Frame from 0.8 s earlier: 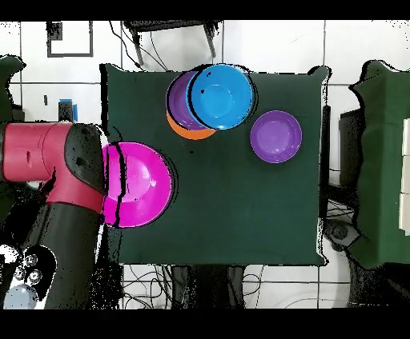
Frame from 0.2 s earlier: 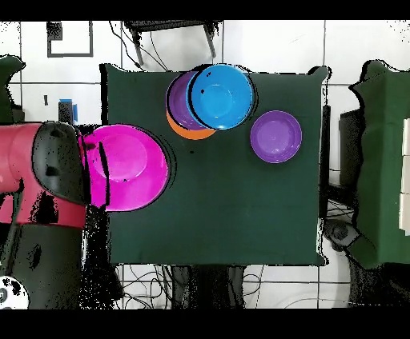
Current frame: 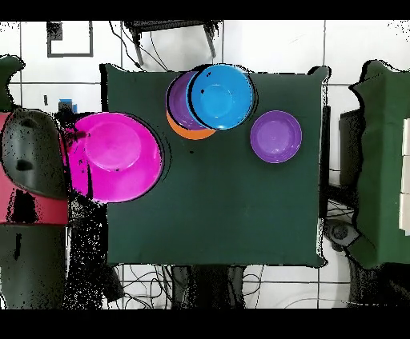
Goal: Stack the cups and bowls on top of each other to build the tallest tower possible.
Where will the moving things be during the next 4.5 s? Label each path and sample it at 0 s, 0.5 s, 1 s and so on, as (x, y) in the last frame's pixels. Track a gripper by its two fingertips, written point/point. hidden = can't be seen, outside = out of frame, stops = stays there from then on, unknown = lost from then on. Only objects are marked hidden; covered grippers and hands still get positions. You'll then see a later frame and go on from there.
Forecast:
large pink bowl: (113, 157) (91, 136) (93, 103) (93, 87) (99, 80) (110, 72) (124, 66) (133, 65) (140, 66) (144, 65)
gripper: (75, 128)/(75, 128) (53, 104)/(53, 104) (51, 71)/(51, 71) (52, 56)/(52, 56) (53, 51)/(53, 51) (61, 41)/(61, 41) (76, 36)/(76, 36) (86, 37)/(86, 37) (93, 39)/(93, 39) (99, 38)/(99, 38)

